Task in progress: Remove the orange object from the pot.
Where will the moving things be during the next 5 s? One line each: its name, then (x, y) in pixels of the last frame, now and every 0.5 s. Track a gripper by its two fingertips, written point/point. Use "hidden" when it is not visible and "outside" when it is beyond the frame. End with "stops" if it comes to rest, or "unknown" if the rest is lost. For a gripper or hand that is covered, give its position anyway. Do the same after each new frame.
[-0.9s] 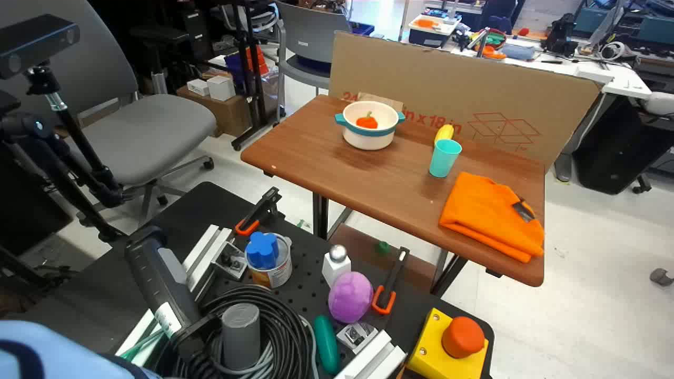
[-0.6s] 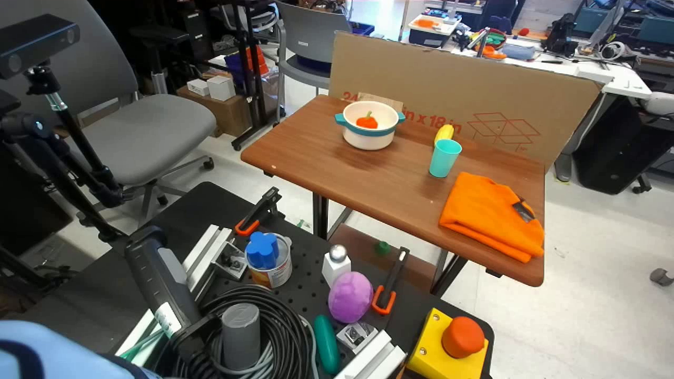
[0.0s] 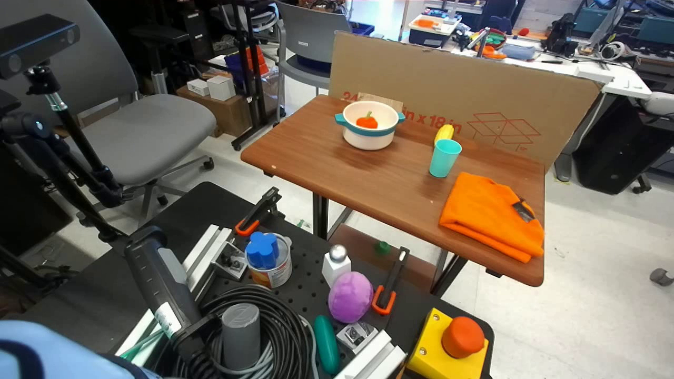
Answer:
orange bell pepper: (366, 126) (366, 126) (366, 126) (366, 126) (366, 126) (366, 126) (366, 126) (366, 127) (366, 127) (364, 122) (361, 110)
gripper: outside outside (455, 7)/(389, 1) (420, 36)/(374, 26) (402, 70)/(364, 59) (394, 100)/(358, 88) (386, 118)/(352, 107) (383, 122)/(350, 112) (389, 124)/(356, 116) (380, 132)/(360, 127) (378, 121)/(358, 117)

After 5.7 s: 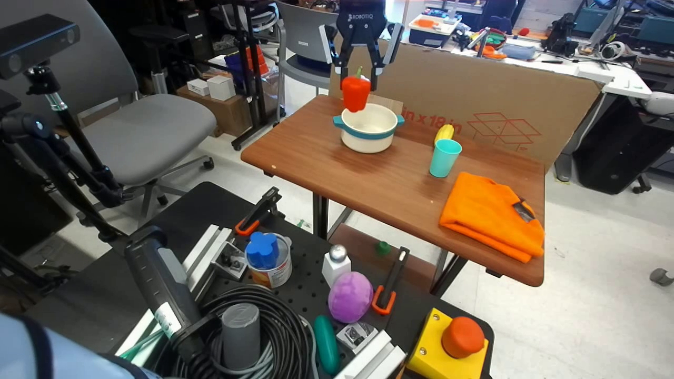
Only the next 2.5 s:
orange bell pepper: (356, 93) (372, 122) (399, 156) (423, 183) (425, 190) (430, 192)
gripper: (372, 91)/(346, 90) (389, 119)/(363, 117) (417, 155)/(390, 154) (439, 178)/(412, 179) (442, 184)/(414, 186) (454, 177)/(407, 181)

